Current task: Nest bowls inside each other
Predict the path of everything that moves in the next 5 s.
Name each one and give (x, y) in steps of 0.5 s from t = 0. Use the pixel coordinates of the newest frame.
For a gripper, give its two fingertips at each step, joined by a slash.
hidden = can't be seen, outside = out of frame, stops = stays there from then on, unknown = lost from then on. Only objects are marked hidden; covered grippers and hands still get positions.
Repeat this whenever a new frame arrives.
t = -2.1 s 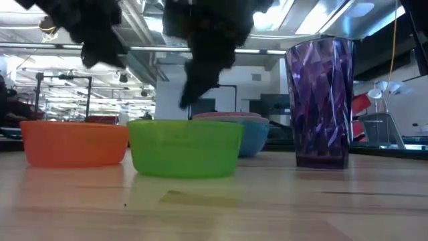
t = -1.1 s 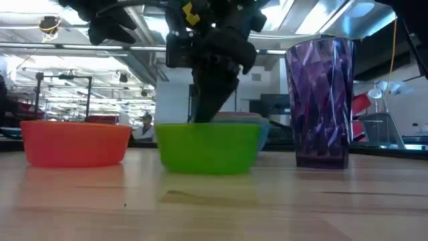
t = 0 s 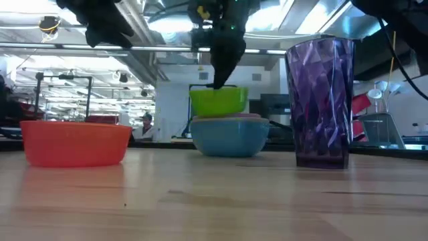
green bowl: (219, 102) (222, 111) (224, 120) hidden hidden hidden hidden hidden hidden hidden hidden
orange bowl: (76, 143) (76, 143) (76, 143) (76, 143) (75, 140) (99, 119) (141, 91) (193, 83) (220, 95) (222, 109) (224, 117)
left gripper: (92, 47)/(132, 48) (91, 47)/(131, 48) (85, 58)/(124, 63) (75, 88)/(106, 95) (68, 121)/(84, 120) (89, 115)/(98, 113) (127, 91)/(136, 88) (178, 84)/(185, 80) (210, 97)/(217, 94) (219, 104)/(225, 103) (222, 106)/(229, 102)
right gripper: (215, 92)/(218, 90) (220, 101)/(223, 99) (216, 92)/(221, 89) (216, 54)/(224, 48) (225, 33)/(234, 26) (231, 25)/(239, 18) (241, 15)/(249, 10) (252, 11)/(260, 6) (263, 14)/(271, 7) stops

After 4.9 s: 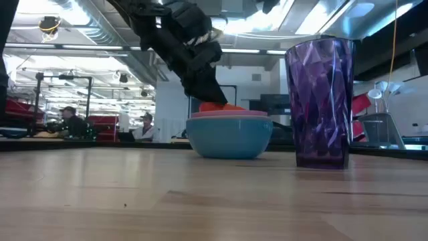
orange bowl: (221, 117) (233, 117) hidden hidden hidden hidden hidden hidden hidden hidden hidden
blue bowl: (229, 137) (230, 138) (230, 138) (230, 138) (230, 138) (230, 138) (230, 138) (220, 137) (204, 137) (187, 136) (187, 136)
cream bowl: (229, 134) (230, 134) (230, 134) (230, 134) (230, 134) (230, 134) (230, 134) (220, 133) (203, 132) (187, 131) (187, 131)
pink bowl: (229, 129) (230, 129) (230, 129) (230, 129) (230, 129) (230, 129) (230, 129) (220, 128) (202, 126) (185, 124) (185, 124)
left gripper: (222, 106)/(227, 103) (222, 106)/(232, 100) (216, 103)/(224, 96) (188, 94)/(195, 89) (174, 100)/(181, 96) (175, 108)/(181, 104) (186, 120)/(193, 115) (186, 124)/(194, 119) (177, 120)/(187, 116) (169, 116)/(180, 113) (158, 95)/(178, 93)
right gripper: (265, 14)/(273, 7) (268, 13)/(275, 7) (267, 20)/(275, 13) (262, 53)/(269, 44) (262, 92)/(267, 83) (263, 116)/(268, 111) (264, 124)/(269, 121) (259, 117)/(264, 113) (250, 104)/(258, 97) (242, 91)/(252, 82) (264, 82)/(277, 75)

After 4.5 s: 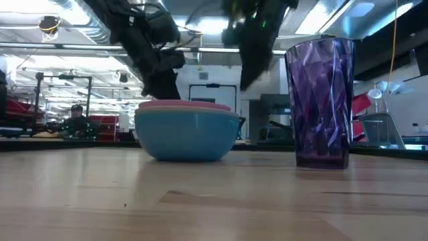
purple faceted tumbler: (321, 102) (321, 102) (321, 102) (320, 102) (318, 102) (292, 104) (284, 96) (286, 106) stops
left gripper: (169, 116)/(180, 113) (158, 95)/(178, 93) (147, 73)/(176, 72) (138, 56)/(175, 56) (138, 56)/(175, 56) (136, 54)/(174, 54) (136, 53)/(174, 54) (136, 53)/(174, 54) (134, 46)/(171, 45) (124, 18)/(165, 9) outside
right gripper: (242, 91)/(252, 82) (264, 82)/(277, 75) (286, 73)/(302, 68) (305, 68)/(321, 65) (306, 80)/(314, 77) (293, 76)/(298, 74) (284, 72)/(290, 70) (281, 85)/(289, 80) (275, 72)/(290, 67) (261, 9)/(288, 6) outside

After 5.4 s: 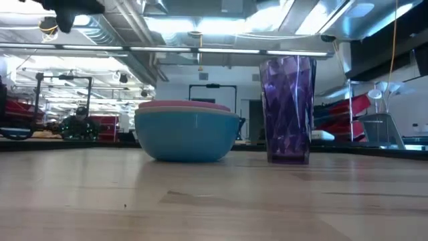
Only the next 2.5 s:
left gripper: (66, 33)/(104, 11) (76, 56)/(115, 33) (76, 66)/(113, 46) (75, 76)/(112, 58) (77, 81)/(114, 63) (78, 84)/(115, 66)
right gripper: outside (332, 12)/(373, 35) (334, 36)/(376, 60) (335, 61)/(378, 85) (336, 73)/(380, 96) (338, 88)/(384, 106)

